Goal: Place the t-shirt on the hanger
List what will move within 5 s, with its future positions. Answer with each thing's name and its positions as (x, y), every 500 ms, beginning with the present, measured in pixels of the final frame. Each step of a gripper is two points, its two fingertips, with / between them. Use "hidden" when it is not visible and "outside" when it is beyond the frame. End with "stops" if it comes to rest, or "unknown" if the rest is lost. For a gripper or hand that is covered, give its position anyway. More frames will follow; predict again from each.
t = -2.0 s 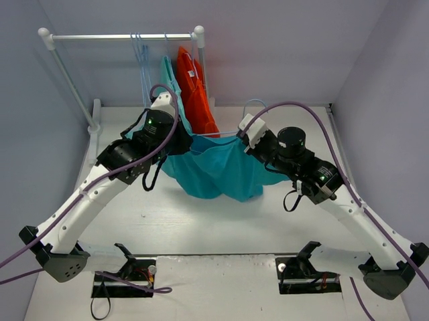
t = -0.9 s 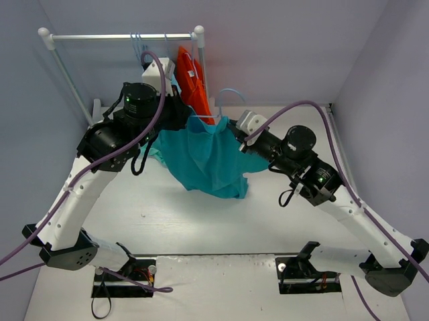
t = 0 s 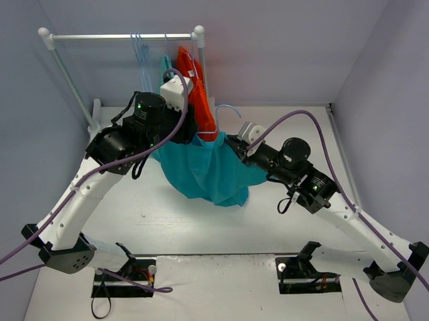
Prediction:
dark teal t-shirt: (210, 167) (207, 168) (205, 170) (204, 174) (205, 176) (206, 177) (207, 180) (208, 183) (208, 184) (208, 185) (201, 183)
light blue hanger: (217, 137) (218, 138) (217, 141) (215, 145) (216, 146) (218, 147) (219, 150) (219, 152) (219, 152) (220, 152) (217, 150)
robot's left gripper: (188, 123)/(196, 126) (162, 118)/(170, 124) (152, 134)/(157, 138) (157, 141)/(162, 152) (162, 150)/(164, 155) (167, 164)/(167, 164) (172, 171)/(172, 171) (180, 176)/(180, 178) (187, 177)/(187, 177) (187, 176)/(187, 176) (182, 171)/(182, 171)
robot's right gripper: (224, 137)/(224, 137) (227, 137)/(227, 137) (225, 140)/(225, 140) (222, 144)/(222, 144) (223, 148)/(223, 148) (226, 147)/(226, 147) (228, 148)/(228, 148) (226, 152)/(226, 152) (226, 152)/(226, 152) (228, 150)/(228, 150) (232, 150)/(233, 147)

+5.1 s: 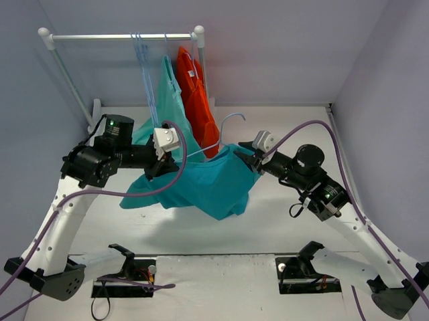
dark teal t-shirt: (198, 182) (197, 176) (192, 175) (174, 197) (161, 206) (152, 204) (135, 191) (119, 151) (113, 127) (115, 132) (117, 135)
light blue hanger: (216, 149) (210, 142) (203, 141) (185, 157) (165, 164) (144, 159) (119, 141) (97, 94) (97, 62) (98, 73) (104, 82)
robot's left gripper: (179, 168)/(179, 168) (172, 161)/(172, 161) (162, 160)/(162, 160) (150, 184)/(150, 184) (134, 189)/(134, 189) (119, 183)/(119, 183) (102, 168)/(102, 168) (83, 110)/(83, 110) (91, 86)/(91, 86) (98, 96)/(98, 96) (98, 107)/(106, 107)
robot's right gripper: (234, 150)/(237, 145) (251, 146)/(260, 137) (276, 131)/(289, 124) (276, 133)/(289, 126) (271, 134)/(285, 127) (270, 134)/(283, 127) (268, 136)/(281, 130) (269, 142)/(283, 135) (273, 145)/(287, 138) (271, 149)/(285, 141) (270, 150)/(285, 142)

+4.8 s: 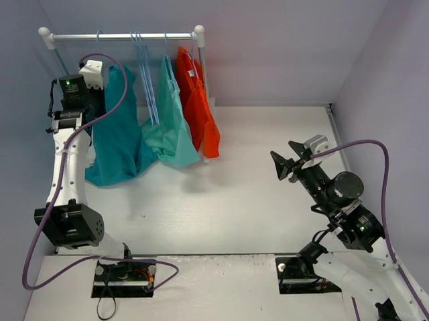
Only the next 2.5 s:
robot's left gripper: (101, 104)/(101, 104) (75, 100)/(101, 101) (64, 169)/(95, 170) (64, 201)/(92, 197) (79, 200)/(105, 197) (82, 198)/(108, 196)
robot's right gripper: (272, 149)/(285, 142) (266, 152)/(293, 139) (298, 150)/(330, 147) (301, 162)/(332, 162) stops

